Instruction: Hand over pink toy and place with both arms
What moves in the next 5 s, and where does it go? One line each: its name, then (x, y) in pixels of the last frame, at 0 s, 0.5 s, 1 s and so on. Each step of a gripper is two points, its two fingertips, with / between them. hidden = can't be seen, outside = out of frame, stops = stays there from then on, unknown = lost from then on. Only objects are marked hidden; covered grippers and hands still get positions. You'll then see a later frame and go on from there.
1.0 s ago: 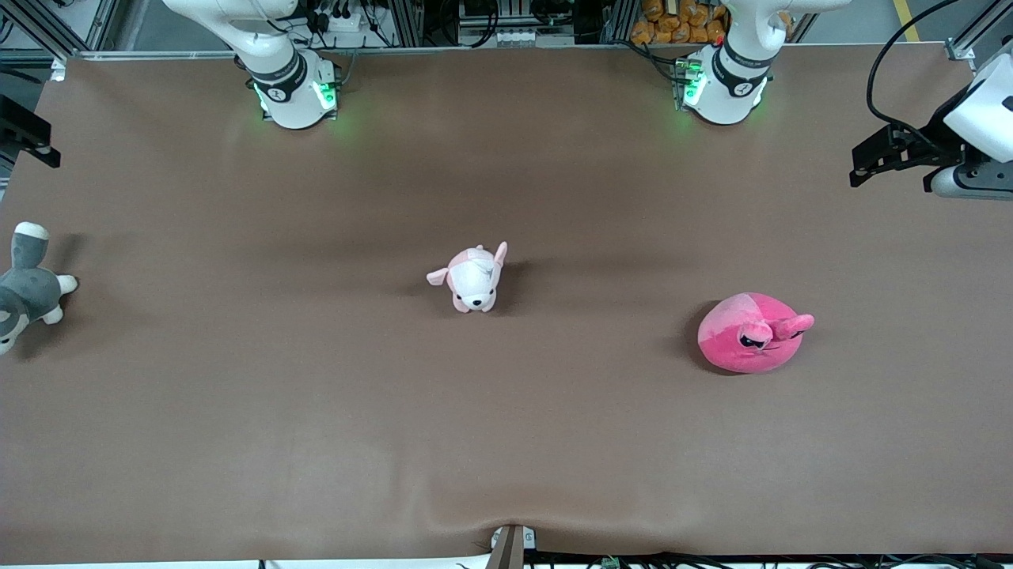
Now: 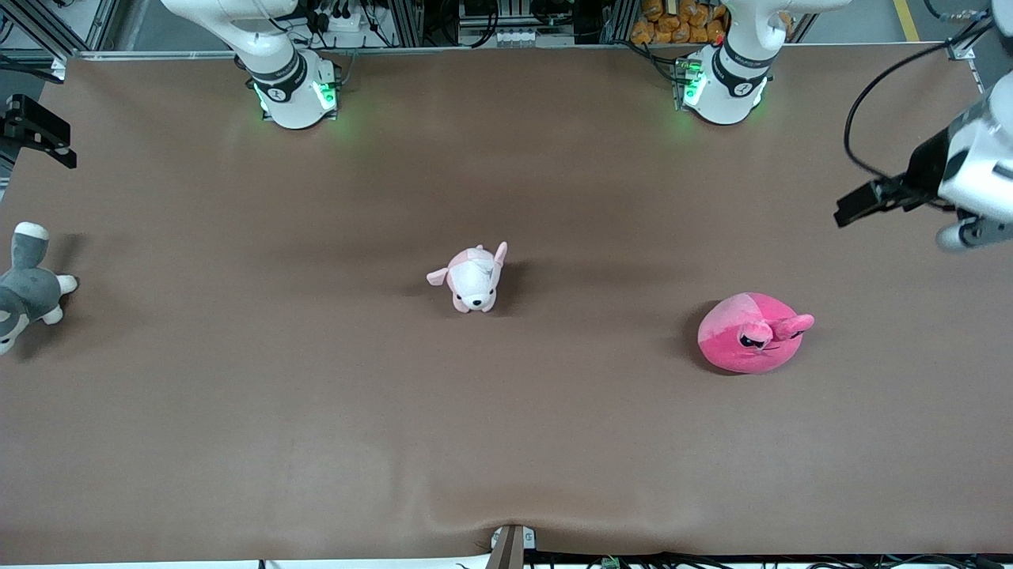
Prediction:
round pink plush toy: (752, 332) (752, 332) (752, 332) (752, 332) (752, 332) (752, 332) (750, 334) (715, 344) (635, 310) (554, 276) (497, 255)
robot's left gripper: (842, 225)/(903, 209) (812, 291)/(854, 255) (795, 345)/(803, 295) (780, 355)/(780, 308) (802, 356)/(799, 309) (795, 350)/(794, 311) (792, 335)/(792, 327) (755, 336)/(754, 328) (648, 289)/(646, 280) (552, 233)/(551, 224) (506, 221)/(505, 212)
robot's right gripper: outside/(73, 163) (2, 171)/(80, 164) outside/(73, 164) outside/(73, 166) (10, 189)/(81, 185) (25, 232)/(91, 231) (66, 249)/(121, 247) (160, 243)/(198, 266) (283, 219)/(306, 267) (385, 218)/(381, 278) (422, 210)/(412, 271)

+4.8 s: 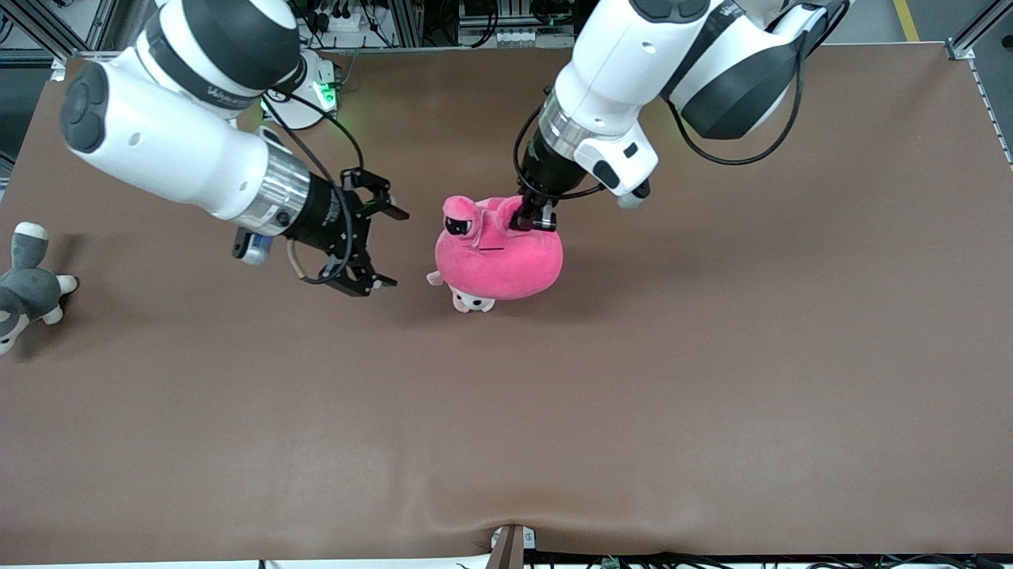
round pink plush toy: (499, 253) (494, 259) (490, 265) (472, 272) (448, 277) (382, 280) (277, 294) (232, 304) (230, 305) (227, 316) (226, 318)
robot's left gripper: (517, 222)/(516, 214) (493, 227)/(492, 219) (489, 230)/(488, 222) (488, 230)/(487, 222) (495, 248)/(494, 210) (603, 303)/(608, 249) (721, 316)/(740, 264) (796, 256)/(839, 221) (848, 215)/(911, 209) (878, 203)/(946, 205) (876, 204)/(943, 204)
robot's right gripper: (405, 220)/(394, 282) (464, 192)/(458, 250) (461, 213)/(459, 238) (454, 224)/(453, 231) (443, 229)/(442, 236) (371, 236)/(371, 243) (224, 260)/(227, 266) (191, 278)/(194, 282) (184, 280)/(188, 284) (154, 277)/(182, 304) (120, 253)/(163, 285)

